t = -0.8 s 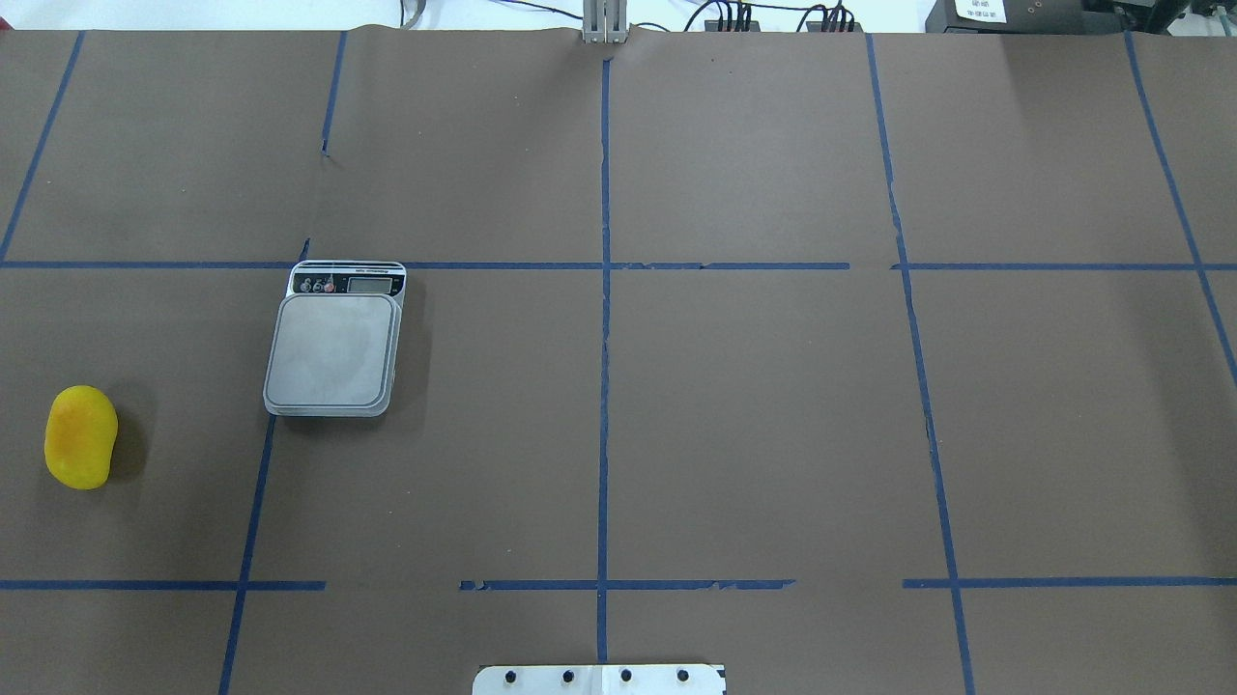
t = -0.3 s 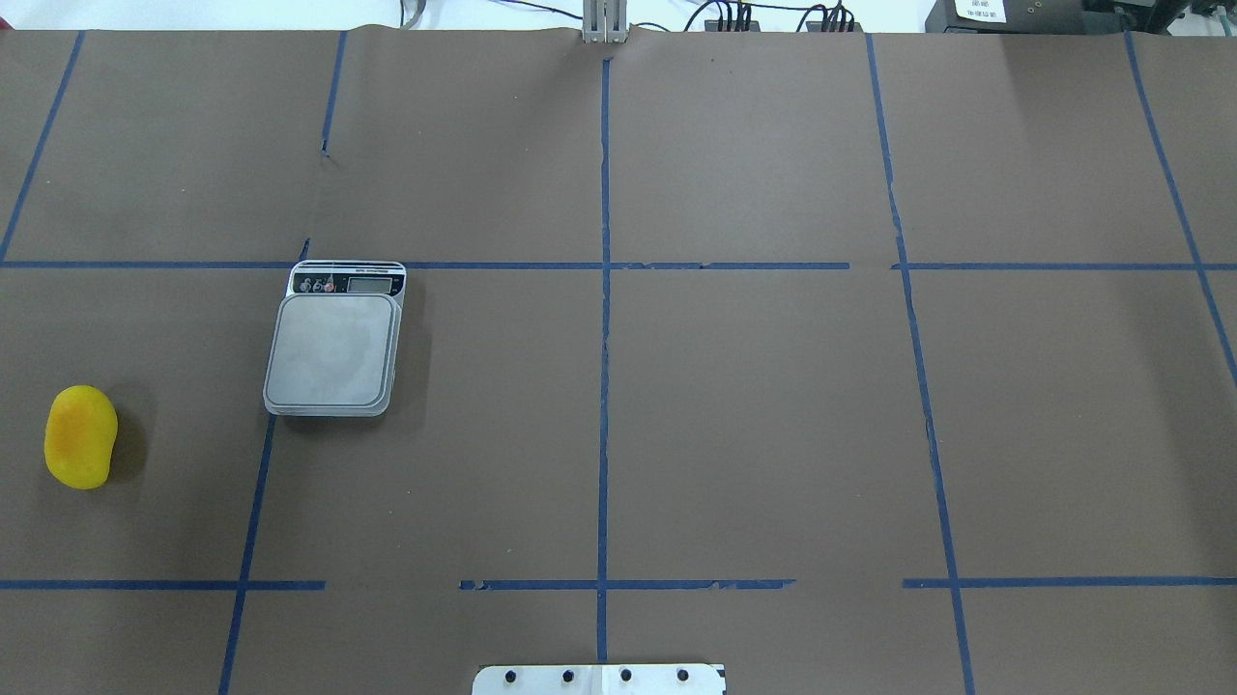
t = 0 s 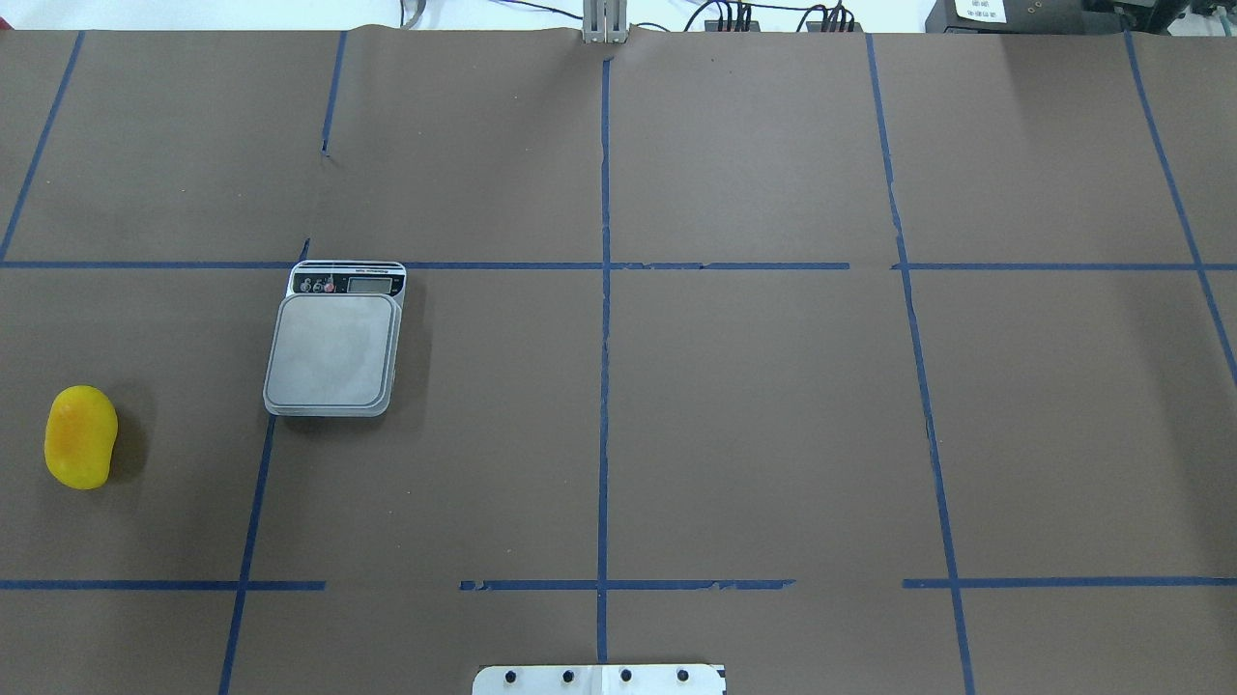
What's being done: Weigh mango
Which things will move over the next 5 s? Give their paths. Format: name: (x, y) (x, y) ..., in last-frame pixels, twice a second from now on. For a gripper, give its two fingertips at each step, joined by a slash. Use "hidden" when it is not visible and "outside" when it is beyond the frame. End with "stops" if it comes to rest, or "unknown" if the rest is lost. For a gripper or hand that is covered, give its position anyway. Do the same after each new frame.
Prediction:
yellow mango: (81, 436) (81, 436) (81, 436) (84, 440) (87, 444) (93, 447) (99, 447) (137, 414) (199, 358) (260, 331) (303, 323)
robot's left gripper: outside outside outside (3, 377)/(80, 364) (47, 413)/(122, 400) (53, 428)/(127, 417) (66, 438)/(139, 428) (97, 430)/(148, 425) (173, 358)/(222, 351) (260, 306)/(309, 299) (289, 312)/(338, 306)

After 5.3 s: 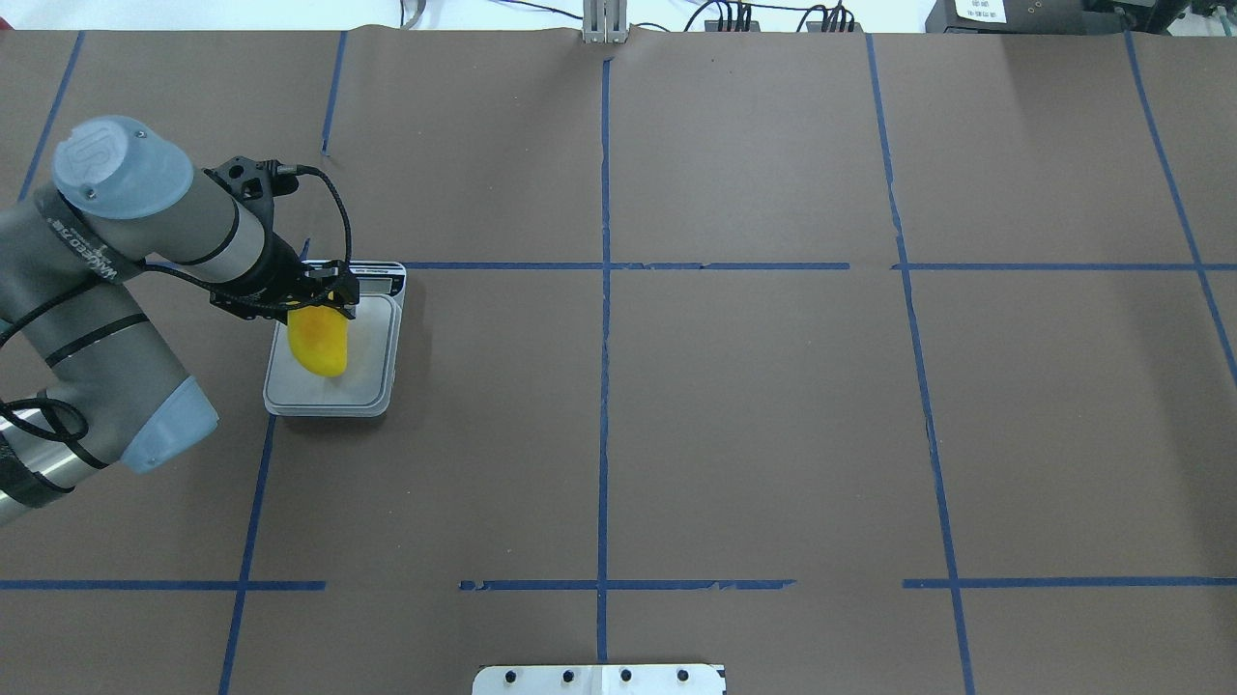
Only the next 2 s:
robot's left gripper: (295, 318)/(348, 312) (273, 308)/(345, 298) (77, 176)/(162, 180) outside outside

